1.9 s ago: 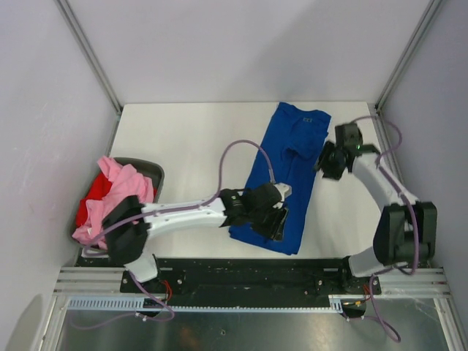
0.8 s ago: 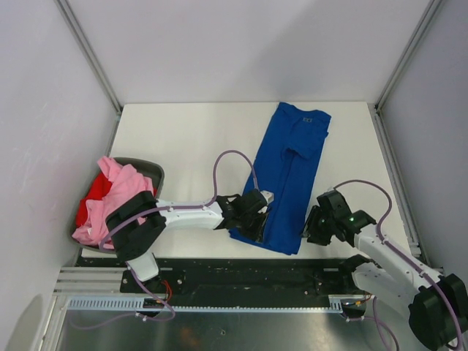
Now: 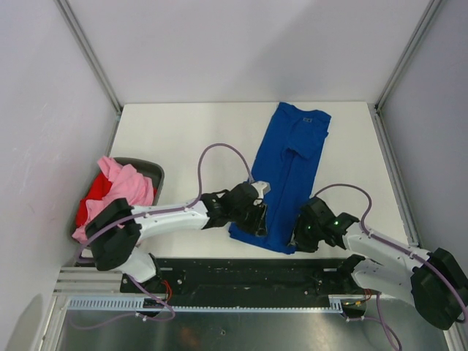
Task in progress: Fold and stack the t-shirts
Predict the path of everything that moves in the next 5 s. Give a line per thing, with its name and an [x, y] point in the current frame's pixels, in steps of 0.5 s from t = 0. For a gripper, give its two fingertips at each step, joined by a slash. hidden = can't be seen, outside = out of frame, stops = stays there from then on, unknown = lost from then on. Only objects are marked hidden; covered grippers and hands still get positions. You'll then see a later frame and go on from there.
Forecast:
blue printed t-shirt: [284, 179] [284, 179] [286, 179] [287, 179] [289, 181] [291, 170] [292, 160] [292, 156] stops
robot's left gripper: [259, 230]/[266, 232] [237, 222]/[246, 223] [237, 227]/[246, 229] [242, 235]/[246, 236] [250, 240]/[250, 240] [274, 197]/[274, 197] [278, 163]/[278, 163] [275, 155]/[275, 155] [274, 147]/[274, 147] [264, 146]/[276, 145] [271, 152]/[272, 152]
robot's right gripper: [286, 246]/[294, 249] [297, 245]/[297, 245] [302, 246]/[302, 246] [301, 247]/[301, 247] [302, 251]/[302, 251] [305, 215]/[305, 215] [312, 174]/[312, 174] [315, 166]/[315, 166] [318, 159]/[318, 159] [316, 150]/[323, 156] [304, 156]/[306, 157]

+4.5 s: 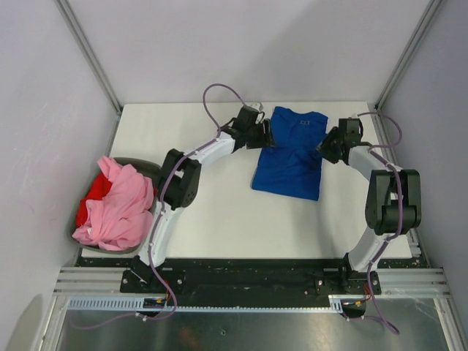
robot's left gripper: [263, 146]/[275, 144] [273, 154]/[273, 154] [276, 158]/[276, 158] [265, 149]/[266, 149] [255, 144]/[265, 143] [243, 156]/[251, 154] [242, 176]/[250, 175] [242, 178]/[249, 177] [242, 178]/[249, 177] [243, 179]/[250, 178] [250, 188]/[250, 188]
robot's right gripper: [316, 149]/[323, 155] [303, 157]/[305, 158] [299, 154]/[302, 155] [307, 156]/[311, 157] [309, 153]/[315, 155] [309, 162]/[316, 166] [303, 193]/[310, 197] [307, 187]/[314, 191] [306, 194]/[312, 198] [307, 196]/[310, 197] [309, 196]/[309, 196]

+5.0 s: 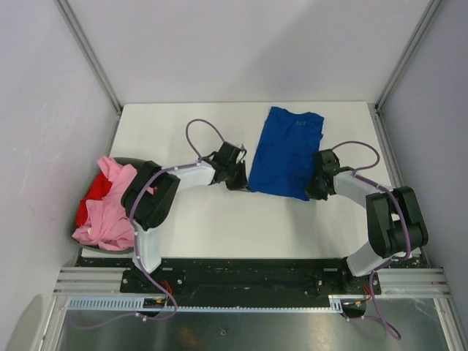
blue printed t-shirt: [287, 154] [271, 178] [270, 182] stops
robot's left gripper: [250, 190]/[250, 190] [243, 224]/[243, 224] [233, 212]/[242, 211] [241, 177]/[246, 176] [240, 181]/[246, 180] [244, 177]/[244, 177] [238, 174]/[242, 174] [239, 175]/[246, 174] [241, 176]/[241, 176] [238, 169]/[239, 168] [227, 172]/[236, 170]
robot's right gripper: [309, 196]/[309, 196] [306, 215]/[306, 215] [298, 208]/[306, 211] [277, 215]/[285, 216] [272, 218]/[280, 218] [274, 222]/[281, 223] [274, 224]/[281, 224] [274, 224]/[281, 224] [274, 224]/[281, 224] [273, 224]/[280, 224] [276, 222]/[284, 223]

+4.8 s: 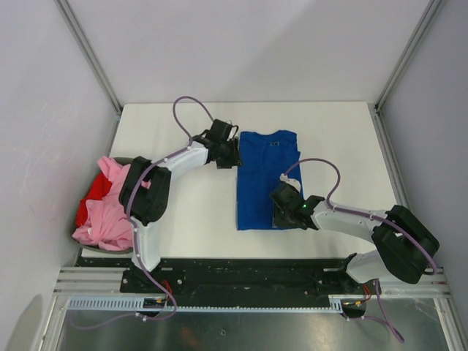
blue printed t-shirt: [270, 182] [270, 182] [270, 182] [270, 182] [270, 182] [270, 182] [270, 182] [270, 182] [270, 182] [268, 187] [266, 196]
robot's left gripper: [232, 166]/[241, 165] [226, 195]/[235, 194] [227, 217]/[234, 216] [230, 225]/[237, 223] [230, 226]/[237, 224] [231, 227]/[238, 225] [232, 228]/[240, 225] [238, 229]/[244, 226] [242, 228]/[242, 228] [237, 226]/[237, 226] [227, 238]/[227, 238]
robot's right gripper: [273, 224]/[280, 224] [301, 210]/[309, 213] [308, 227]/[316, 231] [306, 227]/[314, 231] [307, 222]/[314, 227] [304, 221]/[310, 226] [306, 223]/[306, 224] [306, 223]/[306, 224] [305, 224]/[305, 224] [300, 232]/[300, 232] [299, 239]/[299, 239]

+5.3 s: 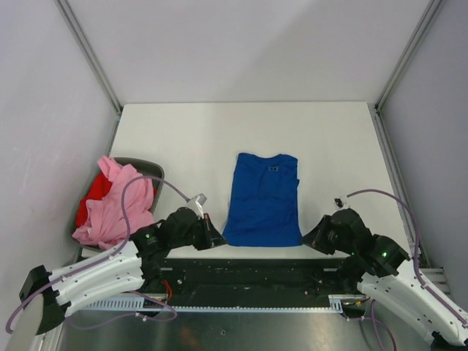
blue printed t-shirt: [264, 202] [266, 188] [267, 171] [267, 166] [266, 184] [258, 212] [256, 205] stops
robot's left gripper: [226, 240]/[226, 240] [233, 191]/[233, 191] [252, 128]/[252, 128] [251, 139]/[251, 139] [238, 173]/[238, 173] [225, 190]/[225, 190] [216, 182]/[224, 177] [233, 188]/[233, 188] [230, 222]/[230, 222] stops
robot's right gripper: [301, 240]/[301, 240] [304, 193]/[304, 193] [301, 142]/[301, 142] [298, 139]/[298, 139] [287, 164]/[287, 164] [292, 182]/[292, 182] [293, 170]/[300, 174] [274, 176]/[279, 177] [271, 181]/[276, 183] [275, 176]/[281, 178] [257, 213]/[263, 214]

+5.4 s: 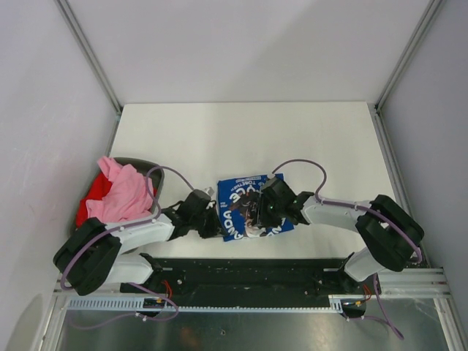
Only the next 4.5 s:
blue printed t-shirt: [255, 207] [255, 207] [255, 207] [258, 204] [273, 189] [304, 156] [324, 136] [335, 129] [336, 124] [336, 124]
robot's left gripper: [226, 234]/[226, 234] [227, 233]/[227, 233] [228, 224]/[228, 224] [224, 223]/[224, 223] [225, 218]/[225, 218] [229, 211]/[229, 211] [236, 201]/[236, 201] [239, 197]/[239, 197] [236, 198]/[236, 198] [234, 195]/[234, 195]
robot's right gripper: [253, 224]/[258, 225] [278, 192]/[288, 197] [281, 184]/[292, 188] [275, 188]/[281, 190] [294, 172]/[294, 172] [327, 137]/[327, 137] [348, 127]/[348, 127] [361, 117]/[361, 117] [359, 107]/[361, 107] [341, 105]/[363, 104]

